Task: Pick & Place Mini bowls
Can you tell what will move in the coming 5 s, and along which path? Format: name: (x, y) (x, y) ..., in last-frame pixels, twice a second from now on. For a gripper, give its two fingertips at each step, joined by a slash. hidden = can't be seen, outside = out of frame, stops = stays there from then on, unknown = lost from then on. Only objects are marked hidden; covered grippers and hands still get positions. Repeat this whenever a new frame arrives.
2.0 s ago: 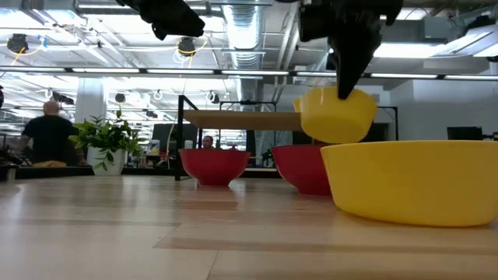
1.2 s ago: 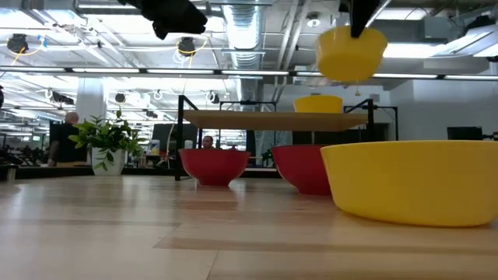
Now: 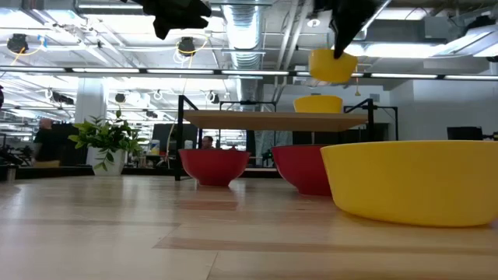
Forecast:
yellow mini bowl: (333, 65) (321, 67) (314, 86) (316, 86) (317, 87) (320, 88) (319, 89) stops
robot's right gripper: (335, 59)/(335, 59) (323, 62)/(323, 62) (317, 83)/(317, 83) stops

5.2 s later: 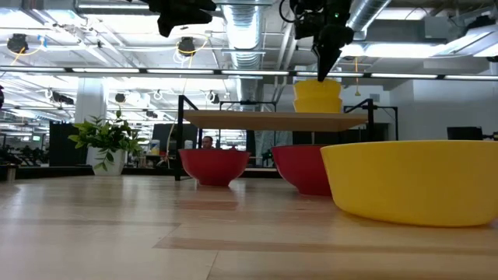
yellow mini bowl: (317, 92) (317, 92) (317, 93) (317, 93) (316, 94) (319, 100) (321, 105) stops
robot's right gripper: (319, 81)/(319, 81) (319, 81)/(319, 81) (318, 83)/(318, 84) (318, 85)/(318, 85) (314, 84)/(314, 84) (321, 97)/(321, 97) (321, 97)/(321, 97) (322, 97)/(321, 98) (326, 93)/(325, 93) (326, 71)/(326, 71) (332, 27)/(330, 30)

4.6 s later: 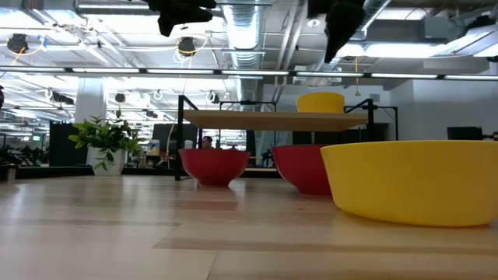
robot's left gripper: (214, 18)/(215, 7) (214, 17)/(215, 6) (215, 10)/outside outside outside outside outside outside outside outside outside
robot's right gripper: (326, 63)/(325, 64) (337, 22)/(334, 25) outside outside outside outside outside outside/(425, 1) (451, 78)/(435, 86) (469, 120)/(451, 124) outside/(481, 127)

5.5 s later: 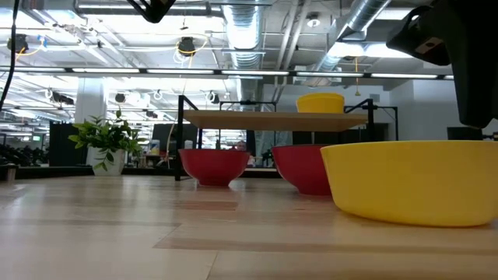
yellow mini bowl: (416, 183) (416, 183) (416, 183) (416, 183) (416, 183) (416, 183) (416, 183) (416, 171) (415, 134) (399, 46) (349, 21)
robot's right gripper: outside/(477, 126) (489, 126)/(464, 129) (487, 128)/(463, 131) (495, 127)/(461, 132) outside/(457, 132) outside/(462, 176) (479, 172)/(443, 170) (479, 171)/(468, 171) (465, 106)/(464, 107) outside outside

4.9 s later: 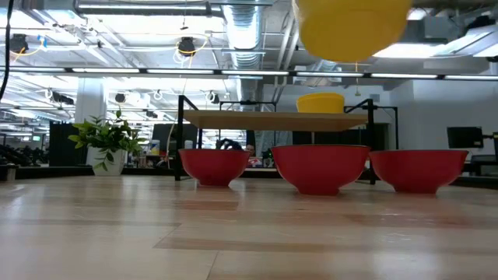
yellow mini bowl: (352, 17) (336, 34) (319, 52) (311, 66) (316, 76) (321, 86) stops
robot's left gripper: outside outside (195, 2)/outside (199, 20)/(199, 10) (203, 30)/(204, 22) (204, 28)/(205, 20) stops
robot's right gripper: outside (289, 15)/(289, 15) (289, 54)/(289, 54) (307, 61)/(307, 61) (310, 69)/(310, 69) (313, 81)/(313, 81) stops

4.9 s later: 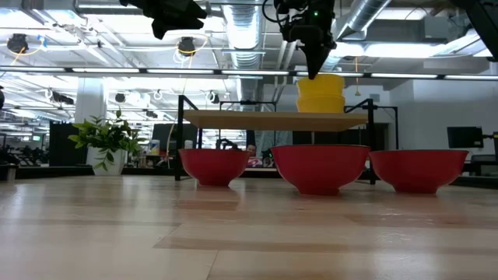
yellow mini bowl: (321, 86) (321, 86) (321, 95) (320, 99) stops
robot's left gripper: (204, 27)/(206, 18) (204, 27)/(206, 18) (204, 27)/(206, 18) (204, 27)/(206, 18) (204, 27)/(206, 18) (204, 27)/(206, 18) (202, 47)/(202, 37) (200, 107)/(195, 102) (191, 134)/(175, 135) (195, 151)/(181, 155) (198, 157)/(183, 161)
robot's right gripper: (312, 79)/(312, 79) (312, 80)/(312, 80) (311, 88)/(311, 88) (311, 89)/(312, 89) (311, 87)/(313, 87) (311, 58)/(313, 59) (307, 19)/(310, 21) outside outside stops

